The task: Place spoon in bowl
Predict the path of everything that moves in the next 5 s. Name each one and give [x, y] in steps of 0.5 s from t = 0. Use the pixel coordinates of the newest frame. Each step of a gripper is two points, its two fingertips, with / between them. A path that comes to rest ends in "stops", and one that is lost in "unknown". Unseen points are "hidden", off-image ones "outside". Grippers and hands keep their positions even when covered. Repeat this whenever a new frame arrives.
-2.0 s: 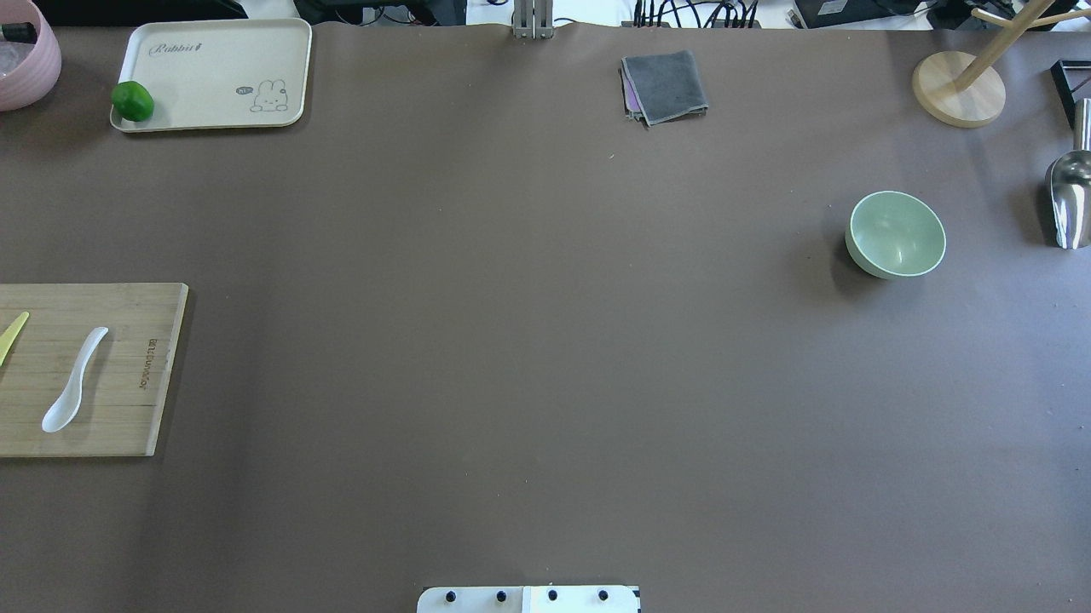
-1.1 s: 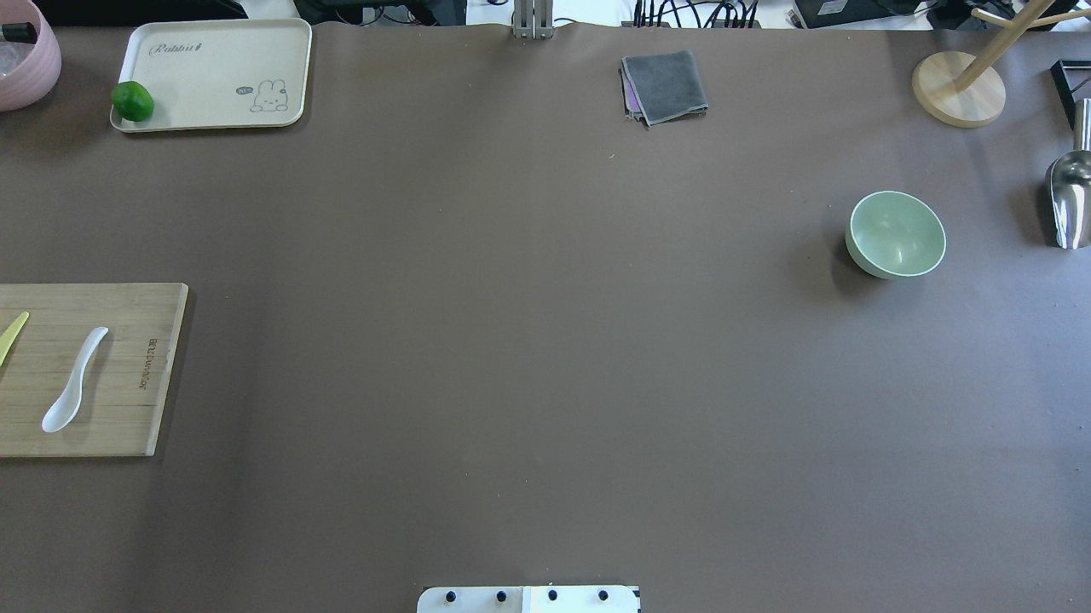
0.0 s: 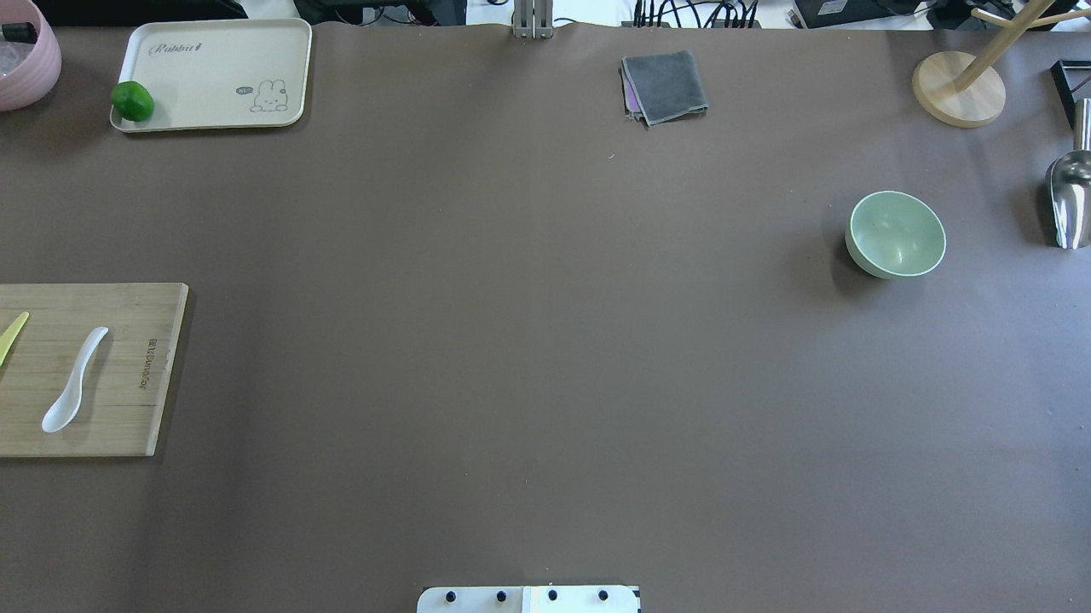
light green bowl: [897, 235] [897, 235] [897, 235] [897, 235] [897, 235] [897, 235] [897, 235] [832, 253] [754, 275] [677, 296] [619, 328]
robot's left gripper: outside outside outside outside outside outside outside outside outside outside outside/[14, 351]
robot's right gripper: outside outside outside [1055, 253]/outside [962, 230]/[1020, 236] [916, 245]/[972, 250] [917, 253]/[958, 256] [923, 249]/[927, 249] [845, 240]/[848, 241] [729, 304]/[732, 305] [650, 362]/[652, 363]

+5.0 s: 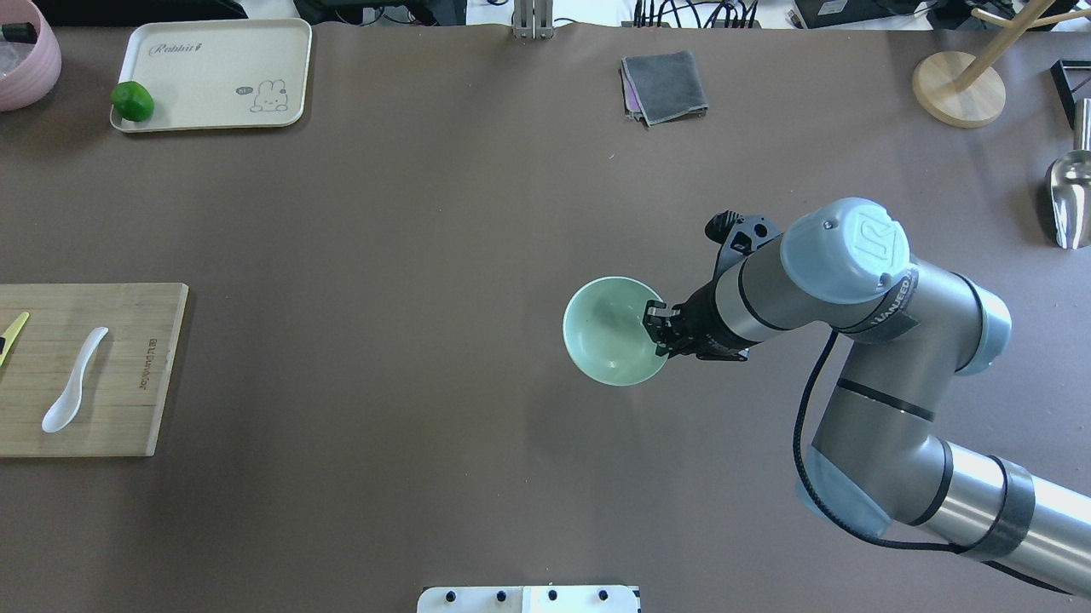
light green bowl: [615, 330] [561, 388] [544, 399] stops
white ceramic spoon: [73, 383] [73, 383] [73, 383] [73, 383] [76, 384] [83, 382] [173, 361] [360, 350] [497, 388] [515, 387] [532, 387]
robot's left gripper: outside/[18, 353] [15, 360]/[74, 360] [49, 357]/[103, 357] [62, 358]/[104, 358] [77, 363]/[98, 363] [90, 359]/[101, 360] [181, 327]/[192, 327] [365, 320]/[376, 318] [500, 368]/[512, 366] [497, 372]/[541, 366] [353, 322]/[420, 328]
robot's right gripper: [646, 367]/[649, 368] [607, 405]/[610, 406] [590, 414]/[593, 415] [582, 413]/[597, 418] [562, 398]/[624, 416] [562, 390]/[630, 411] [604, 357]/[674, 382] [719, 295]/[788, 313] [836, 268]/[906, 278] [883, 265]/[954, 272] [926, 251]/[998, 257]

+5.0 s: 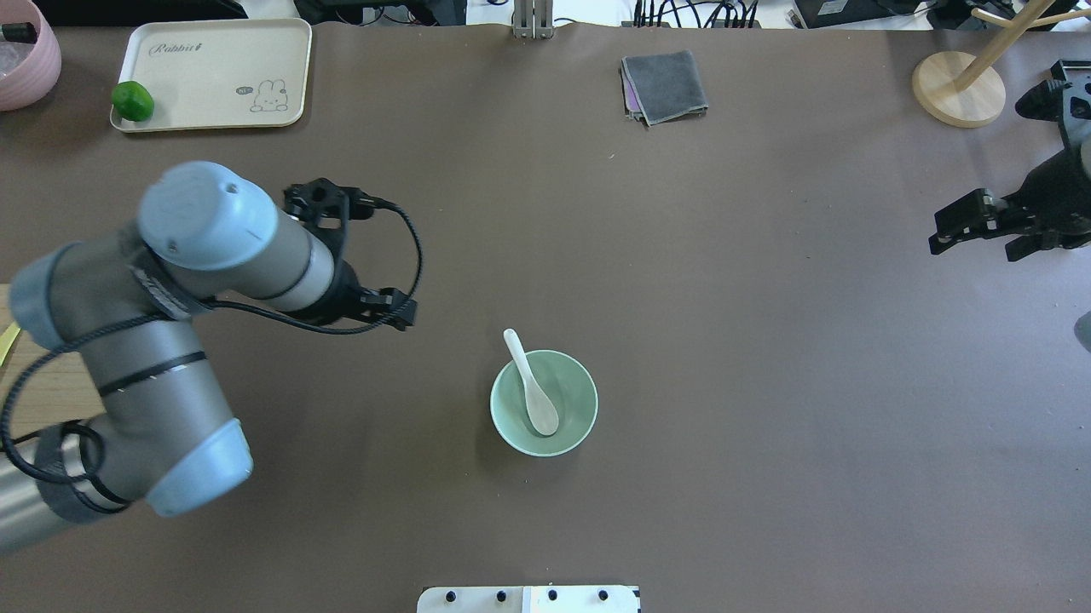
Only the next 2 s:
robot's left gripper: [336, 316]/[403, 323] [83, 240]/[144, 265] outside outside outside
robot's right gripper: [934, 248]/[1005, 254] [1051, 216]/outside outside outside outside

